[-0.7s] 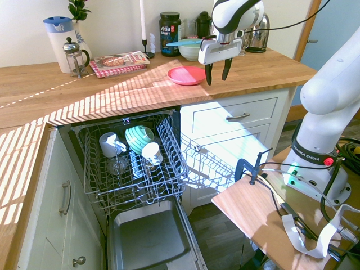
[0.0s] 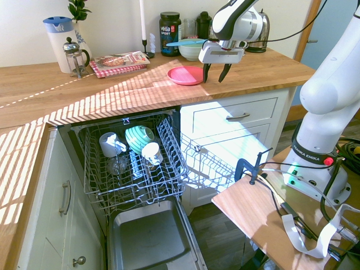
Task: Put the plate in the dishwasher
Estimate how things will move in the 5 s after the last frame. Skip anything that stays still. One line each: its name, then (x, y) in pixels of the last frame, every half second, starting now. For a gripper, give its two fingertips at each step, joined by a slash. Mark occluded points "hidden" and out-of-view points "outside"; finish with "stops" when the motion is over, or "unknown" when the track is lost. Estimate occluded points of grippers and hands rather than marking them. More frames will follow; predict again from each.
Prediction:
pink plate: (187, 75) (187, 75) (187, 75) (186, 76) (182, 76) (173, 62) (130, 32) (112, 55) (120, 115) (116, 149) (120, 158)
robot gripper: (205, 83)/(219, 82) (201, 80)/(214, 80) (197, 76)/(209, 77) (195, 75)/(204, 76) (197, 77)/(201, 78) (187, 58)/(189, 57) outside outside (107, 127)/(106, 129) (100, 139)/(98, 141) (103, 145)/(99, 150)

